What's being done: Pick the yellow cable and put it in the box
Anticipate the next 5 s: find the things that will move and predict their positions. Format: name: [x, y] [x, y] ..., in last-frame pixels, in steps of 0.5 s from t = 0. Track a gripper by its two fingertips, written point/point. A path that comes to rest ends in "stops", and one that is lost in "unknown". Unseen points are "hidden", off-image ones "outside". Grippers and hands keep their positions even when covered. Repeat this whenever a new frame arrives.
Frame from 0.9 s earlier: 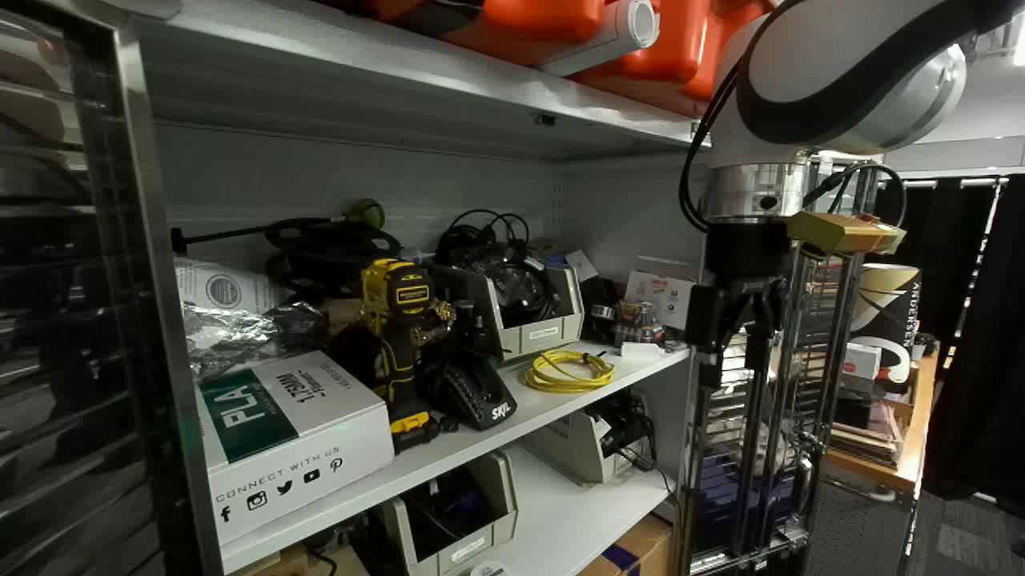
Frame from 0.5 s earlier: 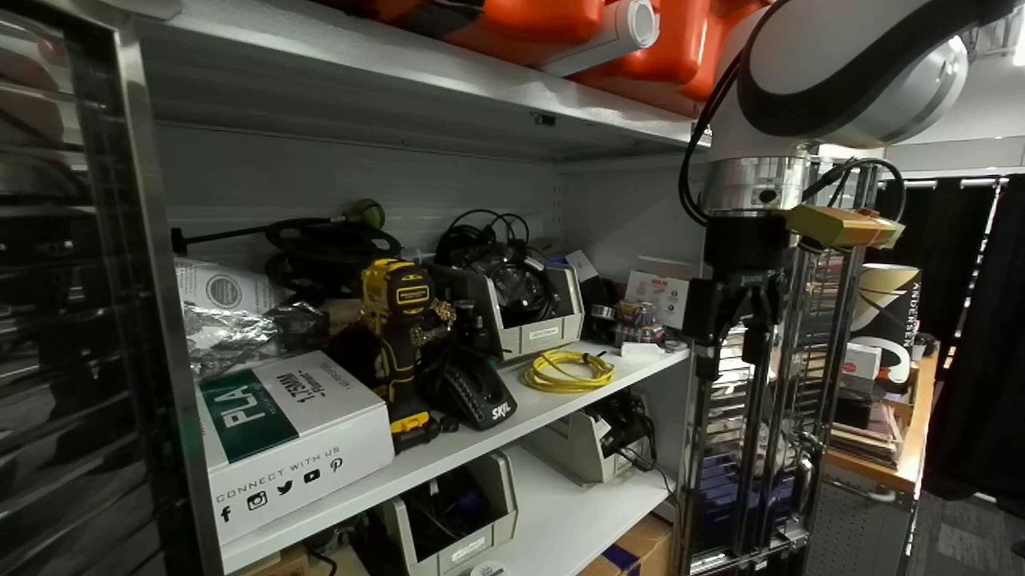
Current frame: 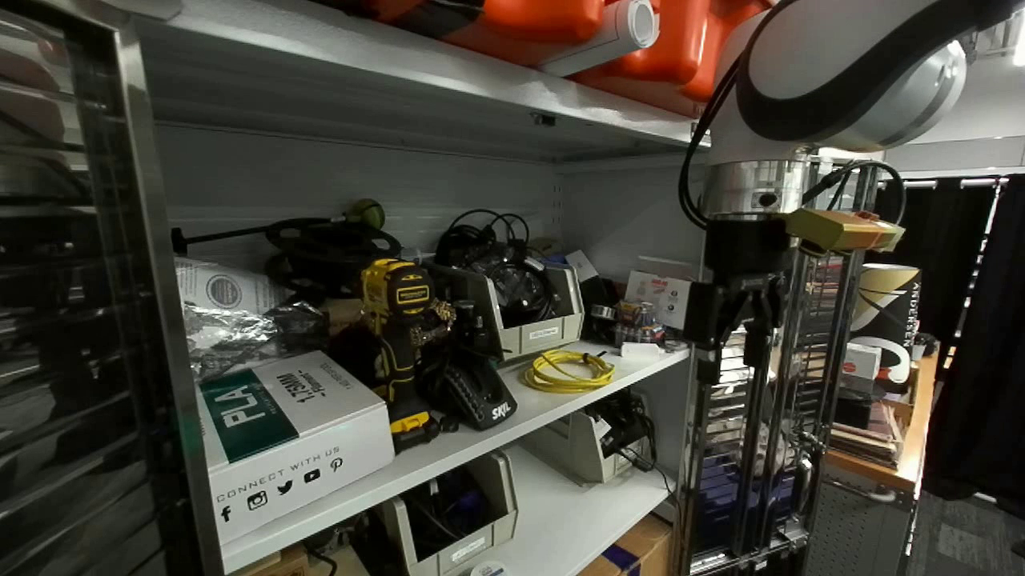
coiled yellow cable: [569, 371] [569, 371] [569, 371] [569, 371] [569, 371] [569, 371] [576, 374] [585, 377] [596, 358] [608, 328] [601, 291]
gripper: [752, 366]/[711, 382] [746, 390]/[706, 410] [702, 388]/[655, 398] [666, 372]/[618, 371] [643, 364]/[597, 359] [620, 370]/[575, 366] [610, 370]/[584, 371] [617, 374]/[609, 375] [646, 386]/[637, 388] [650, 340]/[643, 341] [640, 269]/[633, 269]

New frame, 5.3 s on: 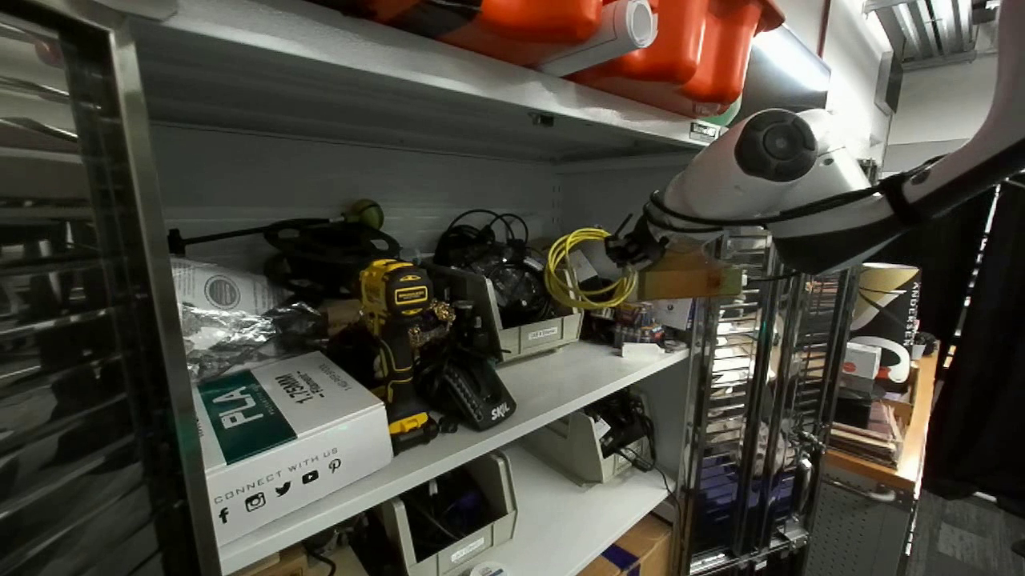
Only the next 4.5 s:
coiled yellow cable: [589, 269] [548, 280] [525, 266] [519, 265] [520, 276] stops
gripper: [625, 263]/[618, 263] [581, 281]/[574, 281] [555, 253]/[548, 253] [553, 260]/[547, 260] [558, 263]/[536, 265] [575, 271]/[530, 275] [600, 300]/[552, 306] [652, 359]/[604, 362] [697, 480]/[644, 485] outside

